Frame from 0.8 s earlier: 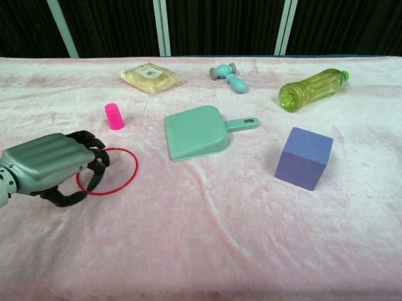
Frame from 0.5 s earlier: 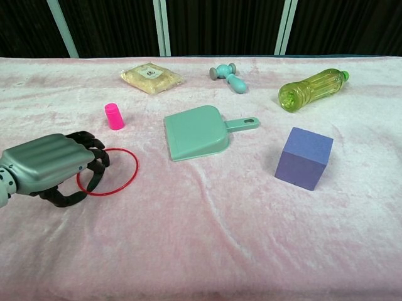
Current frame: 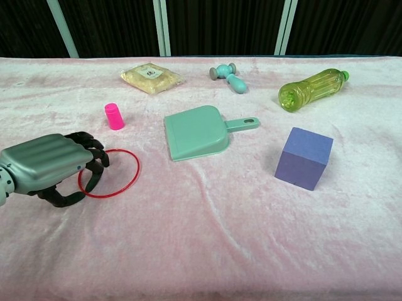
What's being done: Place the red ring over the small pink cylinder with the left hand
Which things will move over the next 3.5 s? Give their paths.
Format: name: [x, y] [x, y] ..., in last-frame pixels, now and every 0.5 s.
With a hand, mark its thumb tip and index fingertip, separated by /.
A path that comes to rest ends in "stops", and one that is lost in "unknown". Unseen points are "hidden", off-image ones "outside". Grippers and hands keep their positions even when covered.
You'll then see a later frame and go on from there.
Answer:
red ring: [109, 174] [111, 173] [114, 138] [117, 96] [111, 90] [109, 102] [113, 113] [115, 120]
left robot hand: [83, 194]/[87, 191] [84, 192]/[88, 188] [87, 159]/[91, 154] [92, 116]/[96, 111] [87, 105]/[91, 102] [87, 116]/[91, 113] [92, 126]/[101, 117] [92, 132]/[111, 114]

